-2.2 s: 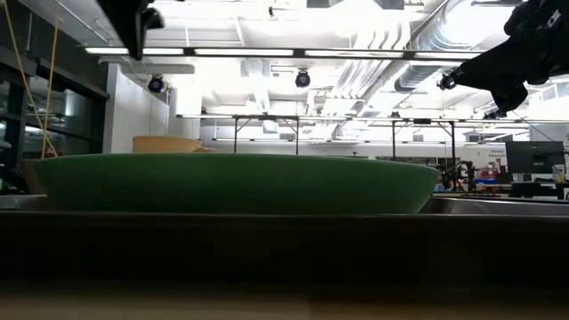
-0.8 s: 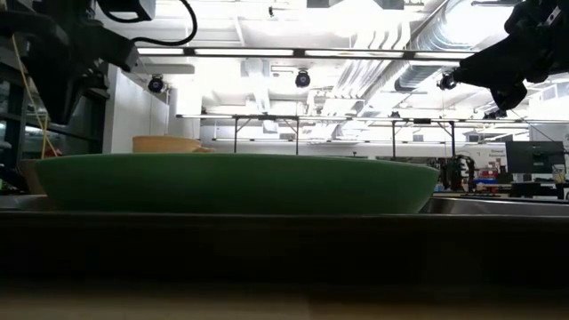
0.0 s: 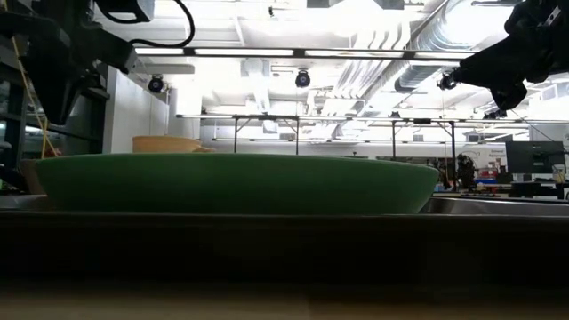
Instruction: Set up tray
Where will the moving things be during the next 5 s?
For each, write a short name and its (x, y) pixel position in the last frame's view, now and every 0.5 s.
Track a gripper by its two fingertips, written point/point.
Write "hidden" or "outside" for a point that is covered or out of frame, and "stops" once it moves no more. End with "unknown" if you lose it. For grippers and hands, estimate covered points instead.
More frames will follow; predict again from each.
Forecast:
robot's left gripper: (64, 128)/(57, 125) (76, 130)/(59, 125) (68, 156)/(49, 157) (71, 159)/(54, 159) (61, 165)/(44, 164) (60, 174)/(48, 174) (60, 177)/(51, 177) (61, 177)/(50, 177) (62, 177)/(51, 177) (64, 176)/(57, 177) (68, 175)/(67, 175)

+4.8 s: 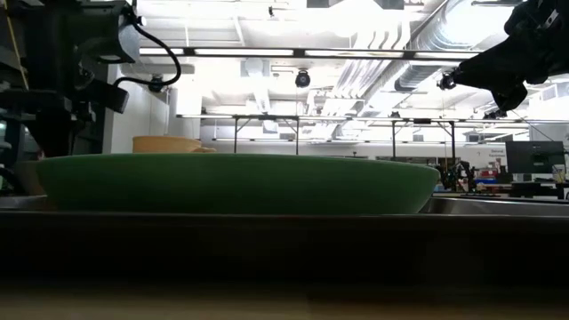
white bowl: (73, 182) (72, 182) (78, 171) (100, 158) (115, 138) (124, 104) (155, 81) (190, 69) (206, 62) (217, 55) (229, 48)
robot's left gripper: (67, 175)/(65, 176) (67, 175)/(67, 175) (81, 158)/(80, 158) (102, 142)/(101, 142) (115, 120)/(114, 120) (127, 86)/(127, 86) (155, 58)/(155, 58) (190, 46)/(189, 45) (204, 39)/(204, 38) (213, 20)/(213, 19) (225, 2)/(224, 1)

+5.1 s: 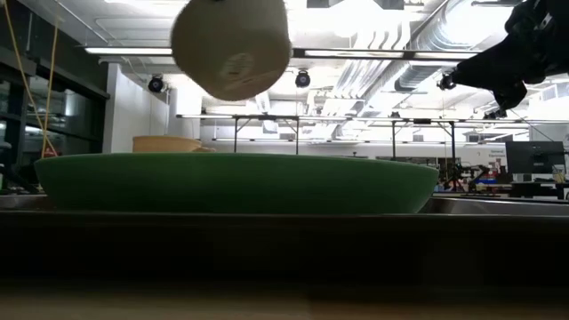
white bowl: (231, 46) (252, 35) (252, 25) (248, 20) (244, 17) (242, 15) (241, 26) (234, 47) (233, 63) (243, 87) (245, 105)
robot's left gripper: outside outside outside outside outside outside outside outside outside (228, 33)/(227, 31) (223, 60)/(222, 59)

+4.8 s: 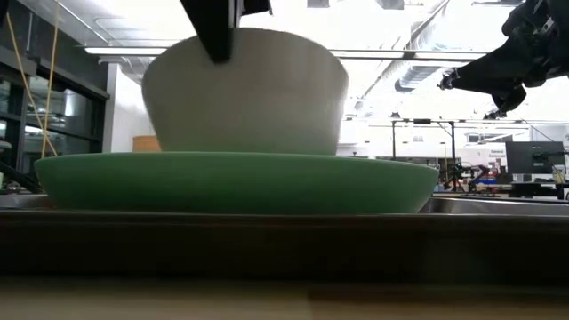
white bowl: (245, 105) (244, 104) (245, 116) (244, 123) (242, 119) (246, 115) (247, 118) (252, 135) (254, 146) stops
robot's left gripper: (225, 60)/(224, 58) (225, 59)/(224, 58) (226, 77)/(225, 76) (219, 84)/(218, 82) (218, 82)/(214, 78) (230, 74)/(226, 69) (231, 80)/(223, 67) (233, 83)/(220, 64) (217, 78)/(203, 61) outside outside

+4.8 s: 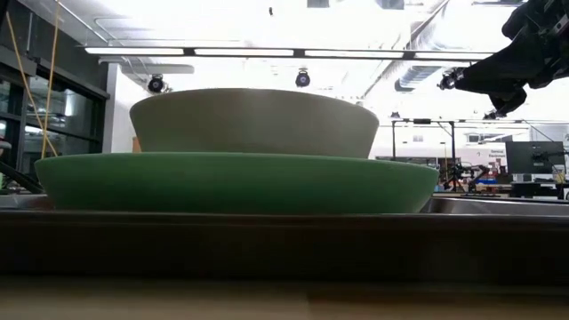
robot's right gripper: (463, 77)/(458, 85) (463, 77)/(458, 85) (462, 76)/(458, 86) (462, 73)/(457, 83) (460, 67)/(456, 77) stops

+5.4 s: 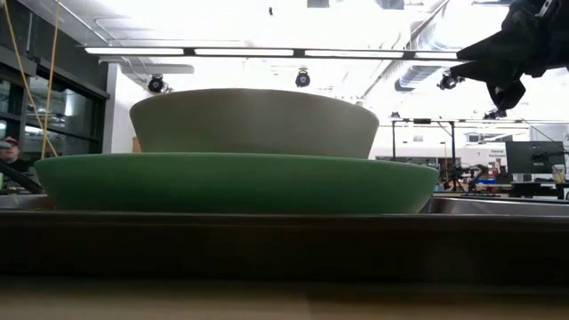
robot's left gripper: outside outside (165, 9)/(161, 5) (152, 16)/(148, 12) (148, 13)/(144, 9) (144, 27)/(140, 23) (137, 40)/(132, 36) (132, 49)/(127, 46) (123, 64)/(118, 61) (120, 64)/(113, 60) (119, 72)/(113, 69)
robot's right gripper: (456, 59)/(453, 69) (453, 63)/(450, 73) (437, 54)/(436, 64) (410, 52)/(411, 61) (402, 57)/(403, 65) (398, 48)/(399, 57) (389, 49)/(390, 58) (378, 53)/(380, 62) (353, 61)/(357, 68) (344, 69)/(348, 76) (346, 76)/(350, 83)

